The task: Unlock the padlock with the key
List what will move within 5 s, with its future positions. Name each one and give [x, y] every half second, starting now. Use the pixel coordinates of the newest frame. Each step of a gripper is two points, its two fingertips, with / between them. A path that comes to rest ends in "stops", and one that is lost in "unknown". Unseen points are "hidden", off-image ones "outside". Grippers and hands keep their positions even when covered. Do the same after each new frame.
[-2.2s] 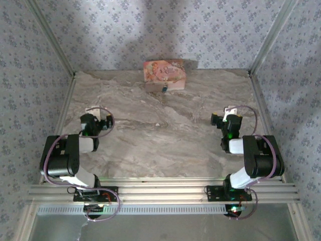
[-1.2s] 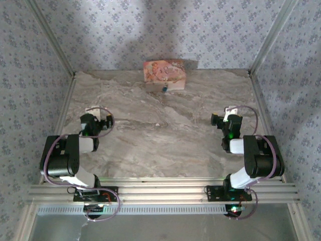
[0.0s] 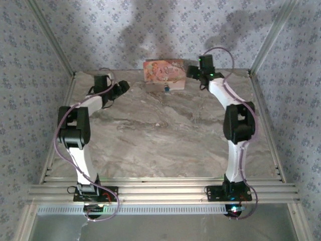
pink illustrated box: [165, 75] [165, 75] [169, 83] [174, 98] [175, 101] stops
small blue padlock: [167, 88] [166, 88] [168, 96] [173, 113] [175, 116] [175, 116] [175, 116] [175, 116] hidden hidden hidden
robot's left gripper: [120, 92]/[128, 86] [143, 81]/[149, 77] [148, 92]/[154, 89] [150, 110]/[158, 107] [149, 114]/[157, 112] [152, 114]/[159, 113] [130, 108]/[138, 106] [127, 107]/[136, 105] [95, 114]/[104, 108] [98, 111]/[104, 107] [102, 109]/[105, 108]
robot's right gripper: [192, 71]/[206, 74] [184, 77]/[192, 80] [186, 89]/[193, 91] [190, 107]/[200, 109] [180, 121]/[188, 122] [184, 114]/[192, 116] [186, 116]/[193, 118] [175, 122]/[182, 123] [169, 119]/[177, 119] stops

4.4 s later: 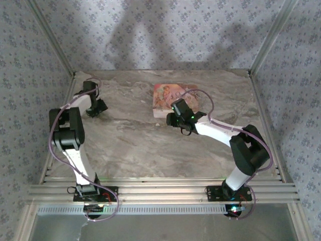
robot's left gripper: [97, 113]/[104, 109] [101, 110]/[106, 107] [107, 111]/[108, 111] [136, 104]/[136, 104] [158, 100]/[158, 100] [159, 98]/[159, 98] [156, 101]/[157, 101] stops
robot's right gripper: [170, 119]/[177, 120] [170, 119]/[178, 120] [171, 118]/[178, 118] [184, 109]/[191, 111] [185, 97]/[189, 100] [170, 103]/[174, 105] [162, 99]/[166, 100] [160, 100]/[164, 102] [159, 100]/[163, 102] [158, 101]/[162, 103] [158, 103]/[158, 103]

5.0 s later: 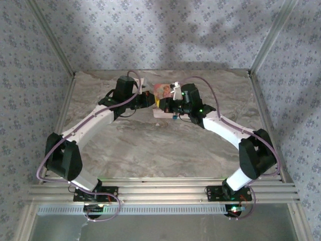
small silver key: [157, 103] [161, 113] [162, 119] [160, 121] [160, 122] [160, 122] [158, 113] [156, 107] [156, 108] stops
robot's left gripper: [155, 99]/[156, 99] [150, 101]/[156, 101] [143, 115]/[149, 120] [153, 120]/[155, 125] [158, 120]/[158, 122] [158, 119]/[158, 119] [154, 112]/[154, 112] [156, 109]/[156, 109] stops
robot's right gripper: [158, 103]/[158, 103] [165, 102]/[165, 102] [163, 123]/[163, 123] [162, 123]/[162, 123] [161, 123]/[161, 123] [161, 121]/[165, 116] [165, 99]/[171, 98] [157, 102]/[161, 102] [155, 103]/[159, 103] [156, 104]/[157, 104] [156, 104]/[156, 104]

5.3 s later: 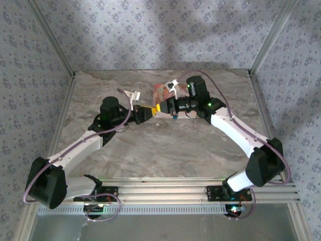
small silver key: [157, 111] [159, 113] [162, 113] [163, 112] [162, 113] [156, 114] [151, 123] [149, 127] [149, 128] [150, 130] [153, 129]
robot's left gripper: [154, 109]/[156, 110] [150, 107]/[154, 110] [159, 110]/[161, 112] [161, 110]/[162, 112] [163, 113]/[163, 113] [154, 115]/[154, 115] [148, 124]/[148, 124] [146, 127]/[146, 127] [146, 128]/[146, 128] [148, 131]/[148, 131] [149, 130]/[149, 130]
robot's right gripper: [156, 107]/[156, 107] [160, 109]/[160, 109] [163, 109]/[163, 109] [163, 108]/[163, 108] [164, 108]/[164, 108] [173, 111]/[180, 111] [176, 127]/[185, 127] [171, 117]/[180, 117] [173, 114]/[179, 115] [172, 114]/[175, 114] [169, 118]/[171, 118]

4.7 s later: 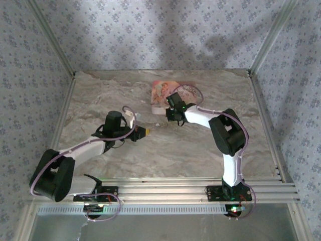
pink illustrated box: [174, 98] [173, 100] [172, 103] [172, 105] stops
small silver key: [151, 131] [154, 128] [158, 125] [161, 123] [164, 123] [165, 121] [165, 119] [165, 119] [165, 117] stops
robot's left gripper: [148, 131]/[148, 131] [149, 128]/[150, 128] [156, 126]/[156, 126] [158, 123]/[158, 123] [162, 124]/[162, 124] [163, 121]/[163, 121] [162, 119]/[162, 119] [162, 119]/[162, 119] stops

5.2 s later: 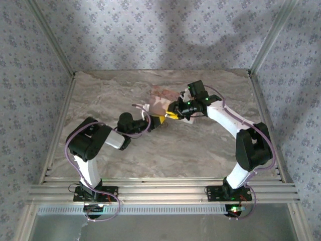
small silver key: [166, 116] [166, 119] [166, 120] [166, 120] [164, 119] [162, 119] [162, 119] [161, 118] [159, 120] [158, 123] [157, 124]
robot's left gripper: [164, 118]/[164, 118] [164, 120]/[164, 120] [163, 120]/[163, 120] [163, 121]/[163, 121] [162, 120]/[162, 120] [159, 118]/[159, 118] [159, 121]/[159, 121] [158, 119]/[158, 119] [157, 119]/[157, 119] [155, 125]/[155, 125] [155, 124]/[155, 124]
robot's right gripper: [166, 113]/[168, 115] [166, 114]/[168, 116] [166, 115]/[168, 117] [166, 116]/[168, 117] [166, 116]/[168, 117] [165, 117]/[167, 118] [165, 115]/[167, 117] [164, 114]/[166, 116] [165, 114]/[167, 116] [170, 123]/[173, 124] [170, 123]/[173, 124]

